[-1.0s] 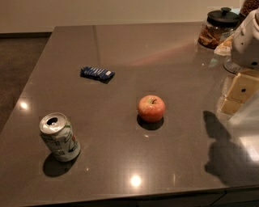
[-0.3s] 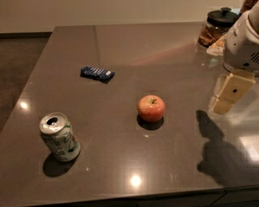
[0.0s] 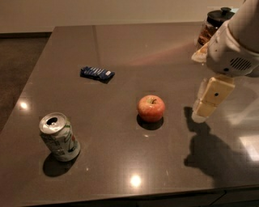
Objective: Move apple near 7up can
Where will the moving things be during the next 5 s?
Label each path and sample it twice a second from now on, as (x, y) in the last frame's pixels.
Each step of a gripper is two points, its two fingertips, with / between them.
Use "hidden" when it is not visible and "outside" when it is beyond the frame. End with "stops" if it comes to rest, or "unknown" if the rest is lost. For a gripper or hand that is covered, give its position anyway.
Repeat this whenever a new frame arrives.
red apple: (151, 109) (151, 109) (151, 109) (151, 109) (151, 109) (151, 110) (148, 109) (140, 110) (125, 119) (111, 125) (102, 126)
robot gripper: (197, 120)/(193, 58) (184, 126)/(179, 69) (176, 134)/(171, 80) (166, 134)/(163, 82) (157, 134)/(156, 83) (151, 129)/(150, 94) (147, 124)/(145, 97) (140, 125)/(137, 97) (128, 137)/(122, 105) (114, 142)/(107, 110) (105, 143)/(98, 111)

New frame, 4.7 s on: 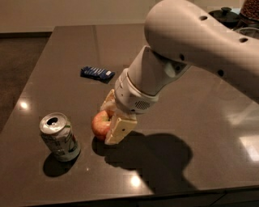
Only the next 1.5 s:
red apple: (106, 125) (100, 126) (97, 126) (96, 126)
robot gripper: (109, 142)/(102, 110) (103, 143)/(96, 111) (103, 147)/(93, 106) (106, 154)/(92, 98)

